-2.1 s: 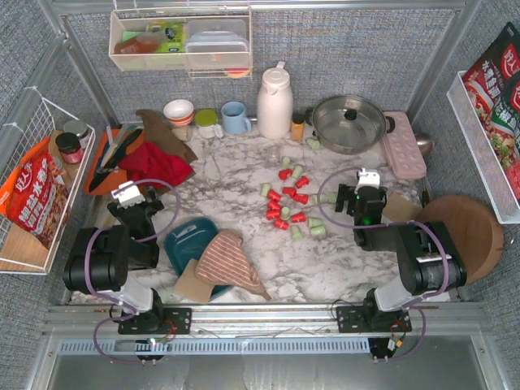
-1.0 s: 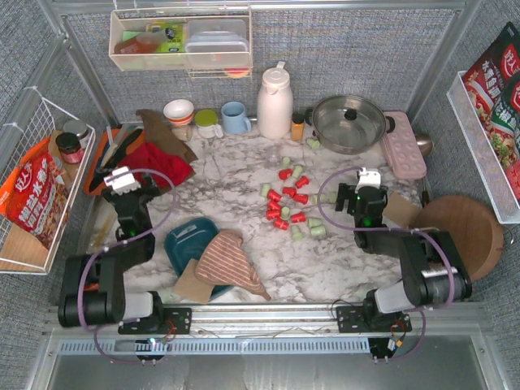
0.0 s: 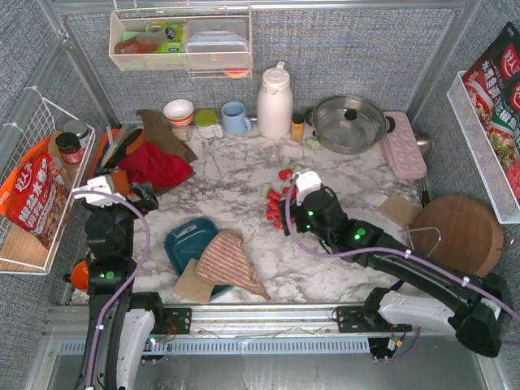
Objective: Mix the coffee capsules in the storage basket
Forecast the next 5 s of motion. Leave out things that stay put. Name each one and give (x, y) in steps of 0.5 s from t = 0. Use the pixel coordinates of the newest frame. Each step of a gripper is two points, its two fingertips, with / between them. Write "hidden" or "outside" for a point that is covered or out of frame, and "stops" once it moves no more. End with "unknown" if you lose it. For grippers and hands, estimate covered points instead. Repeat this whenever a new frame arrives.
striped pink oven mitt: (228, 263) (228, 263) (234, 250) (240, 237) (275, 206) (328, 182) (378, 173) (398, 173) stops
robot's left gripper: (119, 191)/(149, 181) (128, 198)/(157, 189) (128, 199)/(157, 190) (128, 199)/(158, 191) (130, 199)/(159, 191) (131, 199)/(161, 191) (133, 199)/(162, 191) (134, 200)/(163, 192) (137, 203)/(165, 190) (154, 240)/(177, 222) (167, 274)/(186, 257)
robot's right gripper: (280, 215)/(303, 204) (238, 239)/(254, 226) (231, 249)/(237, 244) (231, 234)/(231, 234) (268, 192)/(268, 192) (369, 149)/(369, 149) (400, 144)/(400, 144) (396, 143)/(414, 155) (359, 180)/(381, 187) (330, 213)/(351, 215) (322, 213)/(342, 214)

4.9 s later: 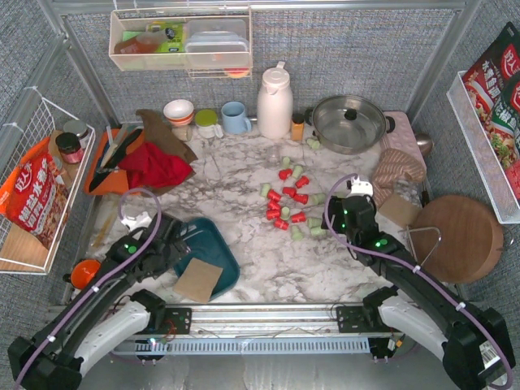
tan rectangular pad: (198, 280) (198, 280) (205, 277) (206, 276) (210, 277) (215, 271) (223, 251) (237, 224) (253, 226) (260, 225) hidden
teal storage basket: (201, 258) (201, 258) (201, 258) (201, 258) (204, 260) (209, 260) stops
robot's left gripper: (167, 267)/(187, 251) (173, 284)/(189, 269) (190, 271)/(193, 269) (187, 272)/(200, 264) (190, 277)/(209, 269) (204, 270)/(204, 270) (202, 238)/(202, 238) (228, 199)/(228, 199) (255, 216)/(255, 216) (255, 209)/(258, 218) (197, 184)/(226, 195)
robot's right gripper: (324, 213)/(344, 215) (321, 213)/(341, 214) (321, 213)/(342, 215) (319, 214)/(339, 215) (315, 215)/(335, 216) (315, 216)/(335, 217) (315, 217)/(335, 217) (302, 216)/(321, 209) (274, 225)/(282, 208) (266, 221)/(266, 221) (341, 198)/(341, 198)

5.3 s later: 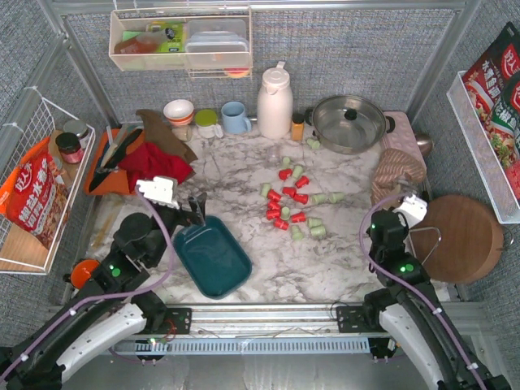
teal storage basket: (212, 258) (212, 258) (212, 258) (212, 258) (212, 258) (212, 258) (212, 258) (211, 258) (216, 246) (232, 209) (223, 170)
robot's left gripper: (174, 185)/(206, 192) (164, 186)/(197, 192) (164, 186)/(197, 191) (163, 205)/(194, 201) (169, 245)/(193, 230) (174, 272)/(197, 255) (181, 277)/(199, 262) (186, 276)/(194, 269) (191, 258)/(192, 258) (209, 201)/(210, 201) (203, 165)/(204, 165)
robot's right gripper: (382, 218)/(382, 218) (375, 220)/(398, 238) (379, 212)/(409, 226) (336, 212)/(367, 210) (310, 222)/(336, 211) (319, 213)/(347, 205) (321, 214)/(349, 206) stops

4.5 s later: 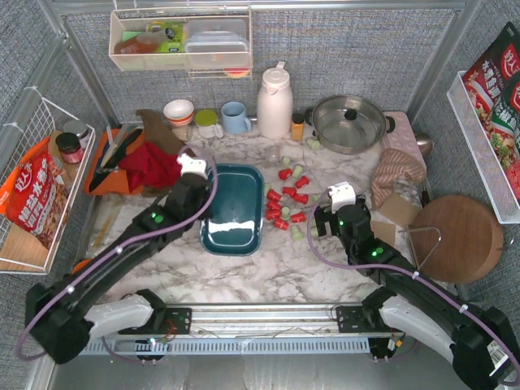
teal storage basket: (232, 210) (223, 170) (221, 174) (220, 177) stops
robot's left gripper: (208, 203)/(209, 203) (203, 167)/(204, 167) (203, 167)/(203, 166) (202, 178)/(203, 177) (201, 179)/(205, 178) (188, 165)/(202, 163) (170, 166)/(197, 169) (179, 151)/(206, 156) (181, 156)/(206, 156) (188, 171)/(210, 169) (189, 172)/(211, 170)
robot's right gripper: (320, 215)/(349, 207) (323, 214)/(351, 207) (323, 213)/(351, 205) (323, 213)/(351, 206) (323, 213)/(352, 205) (323, 212)/(351, 205) (321, 215)/(348, 209) (310, 217)/(331, 211) (306, 213)/(324, 210) (297, 219)/(314, 217) (287, 224)/(301, 220)

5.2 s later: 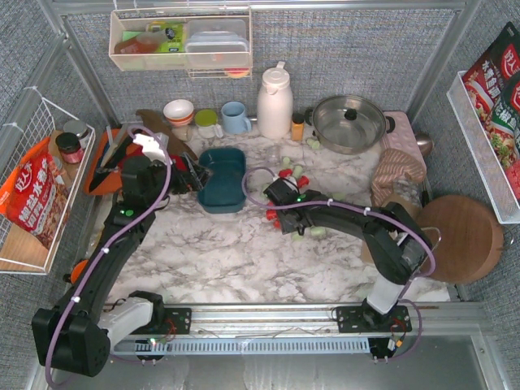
pale green coffee capsule: (297, 232) (295, 232) hidden hidden hidden hidden hidden (284, 235) hidden hidden hidden
robot's left gripper: (190, 173)/(212, 170) (190, 173)/(212, 170) (196, 175)/(217, 175) (215, 182)/(238, 193) (262, 208)/(276, 235) (285, 212)/(292, 242) (290, 221)/(295, 242) (287, 220)/(292, 235) (249, 184)/(261, 195) (223, 175)/(235, 177) (216, 179)/(240, 183)
robot's right gripper: (288, 228)/(299, 225) (291, 231)/(296, 229) (291, 221)/(297, 219) (288, 219)/(295, 218) (292, 217)/(298, 215) (291, 226)/(297, 223) (280, 229)/(285, 226) (281, 228)/(289, 224) (307, 227)/(326, 224) (309, 234)/(330, 227) (308, 232)/(327, 227)

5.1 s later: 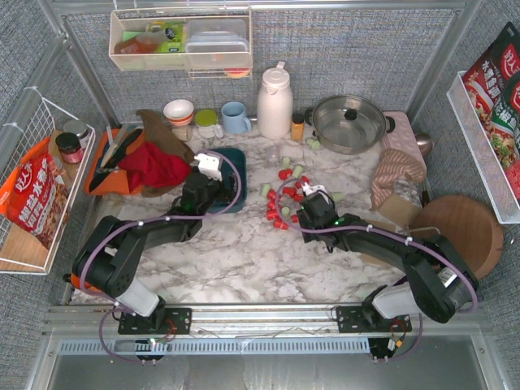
pale green coffee capsule: hidden hidden hidden (309, 225) (310, 226) (308, 221) (290, 208) (262, 191) (233, 174) hidden hidden
pale green coffee capsule: hidden hidden hidden hidden hidden (315, 222) hidden hidden hidden hidden (297, 233)
robot's left gripper: (216, 179)/(241, 183) (225, 182)/(248, 189) (248, 184)/(269, 192) (280, 202)/(292, 213) (302, 213)/(309, 224) (310, 223)/(314, 229) (258, 184)/(264, 186) (217, 177)/(237, 176) (209, 175)/(233, 171) (231, 176)/(249, 175) (278, 205)/(290, 211)
robot's right gripper: (308, 232)/(326, 227) (309, 230)/(319, 227) (299, 228)/(310, 222) (304, 228)/(313, 217) (302, 233)/(310, 222) (300, 232)/(308, 220) (307, 222)/(328, 208) (305, 221)/(326, 221) (304, 222)/(323, 221) (305, 220)/(316, 219) (294, 236)/(302, 225)

